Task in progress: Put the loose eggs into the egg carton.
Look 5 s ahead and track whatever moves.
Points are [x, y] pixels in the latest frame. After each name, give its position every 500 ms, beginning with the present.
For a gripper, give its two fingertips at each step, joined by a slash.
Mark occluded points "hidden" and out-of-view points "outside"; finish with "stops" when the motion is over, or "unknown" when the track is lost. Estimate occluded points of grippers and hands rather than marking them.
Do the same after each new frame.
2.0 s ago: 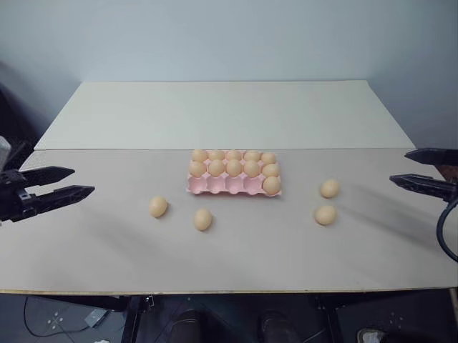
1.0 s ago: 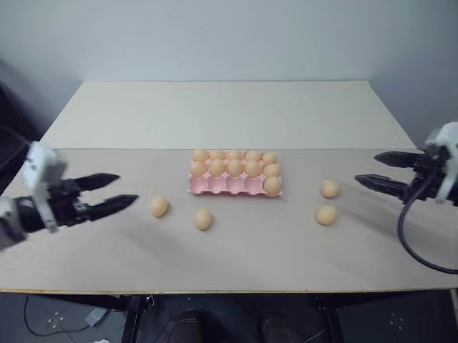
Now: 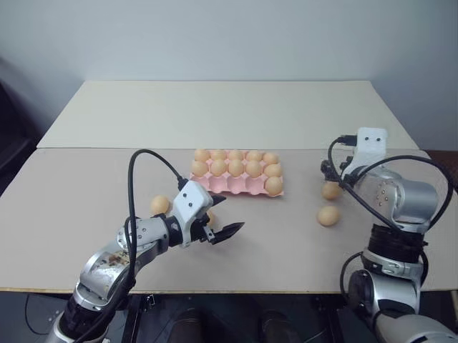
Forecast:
brown egg: [330, 189] [330, 189] [330, 189] hidden [288, 164] [263, 173] [254, 180] [253, 184] stops
left gripper: [227, 198]/[245, 222] [227, 198]/[245, 222] [226, 197]/[244, 222] [215, 190]/[235, 213] [184, 185]/[207, 205] [184, 185]/[206, 205] [186, 185]/[209, 205] [187, 184]/[210, 204] [189, 183]/[209, 204] [194, 181]/[210, 204] [199, 187]/[214, 213]
right gripper: [349, 160]/[322, 166] [348, 172]/[322, 177] [337, 178]/[320, 183] [335, 167]/[318, 172] [302, 158]/[282, 165] [269, 167]/[249, 175] [263, 170]/[239, 178] [274, 166]/[250, 179] [328, 191]/[309, 209] [362, 196]/[338, 211] [344, 191]/[317, 197]

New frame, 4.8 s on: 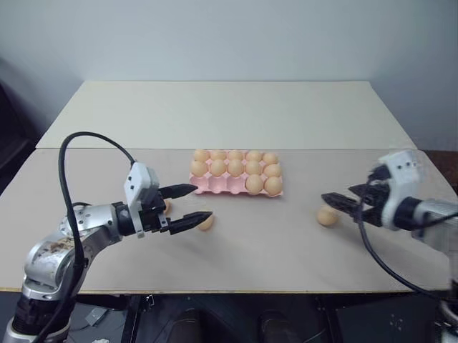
brown egg: [327, 215] [327, 215] [327, 215] hidden hidden [255, 174] [235, 174] [233, 177] [234, 178] stops
left gripper: [198, 187]/[213, 212] [200, 188]/[215, 213] [201, 189]/[215, 213] [201, 188]/[215, 213] [200, 187]/[215, 212] [170, 182]/[190, 202] [172, 182]/[195, 200] [174, 184]/[197, 202] [174, 185]/[198, 203] [174, 185]/[198, 204] [155, 185]/[178, 206]
right gripper: [348, 188]/[321, 196] [339, 194]/[311, 200] [339, 199]/[313, 202] [339, 202]/[318, 206] [338, 200]/[320, 205] [263, 167]/[242, 177] [242, 166]/[223, 172] [241, 167]/[220, 173] [242, 165]/[219, 172] [244, 161]/[219, 170] [273, 163]/[255, 183]

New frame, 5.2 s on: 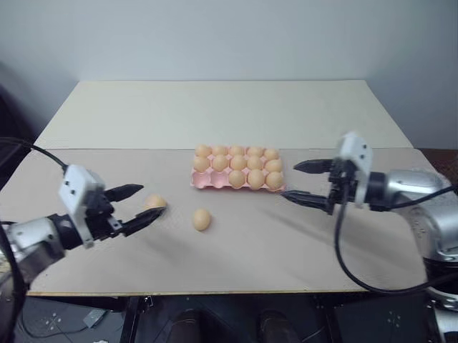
brown egg: [202, 219] [203, 219] [206, 219] [208, 219] [208, 219] [208, 219] [210, 217] [212, 205] [221, 174] [225, 177] [226, 179]
brown egg: [157, 207] [159, 207] [163, 205] hidden [164, 205] stops
pink egg carton: [238, 169] [239, 169] [243, 169] [245, 170] stops
left gripper: [144, 186]/[167, 207] [125, 191]/[145, 214] [175, 200]/[196, 219] [193, 192]/[217, 207] [200, 199]/[228, 207] [197, 210]/[225, 216] [200, 211]/[222, 214] [203, 201]/[221, 202] [212, 169]/[231, 171] [217, 167]/[235, 166] [213, 164]/[244, 168]
right gripper: [293, 167]/[280, 194] [349, 161]/[338, 188] [346, 160]/[333, 189] [341, 161]/[329, 190] [340, 166]/[327, 195] [339, 169]/[326, 198] [339, 170]/[327, 199] [337, 171]/[325, 200] [333, 171]/[322, 200] stops

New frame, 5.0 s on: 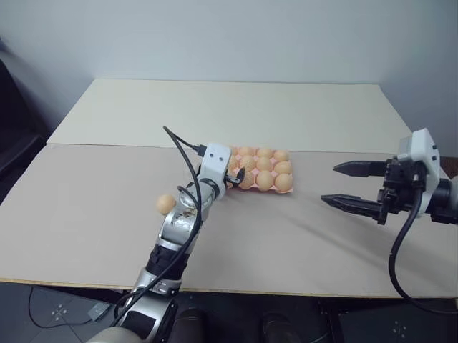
brown egg: [166, 204] hidden [163, 205] [163, 205] [163, 205] [163, 205] [163, 205] [163, 205] [163, 205] [171, 188] [179, 172]
left gripper: [213, 164]/[244, 168] [200, 156]/[230, 161] [143, 168]/[170, 182] [112, 181]/[135, 199] [105, 183]/[128, 198] [137, 175]/[163, 186] [152, 181]/[179, 190] [158, 188]/[180, 196] [162, 193]/[176, 200] [170, 177]/[184, 182] [178, 160]/[192, 164]
right gripper: [333, 169]/[320, 197] [330, 169]/[318, 198] [323, 169]/[313, 198] [321, 168]/[310, 197] [319, 166]/[308, 196] [317, 167]/[306, 198] [317, 169]/[305, 200] [317, 169]/[305, 200] [318, 168]/[306, 199] stops

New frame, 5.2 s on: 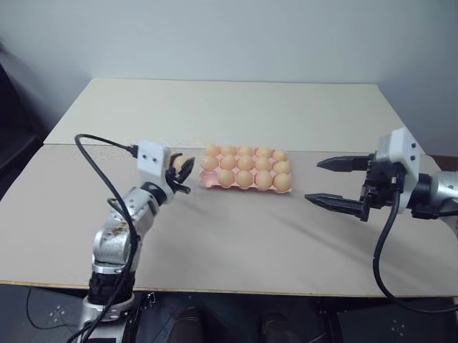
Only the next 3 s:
brown egg: [182, 165] [194, 169] [204, 173] [208, 177] [209, 178] stops
left gripper: [182, 154]/[195, 157] [191, 158]/[205, 160] [199, 162]/[216, 164] [200, 163]/[219, 165] [193, 156]/[217, 162] [187, 150]/[215, 159] [120, 170]/[141, 190]
right gripper: [316, 165]/[305, 196] [318, 166]/[306, 197] [321, 165]/[308, 197] [322, 165]/[310, 196] [323, 164]/[310, 195] [324, 163]/[311, 194] [349, 161]/[334, 188]

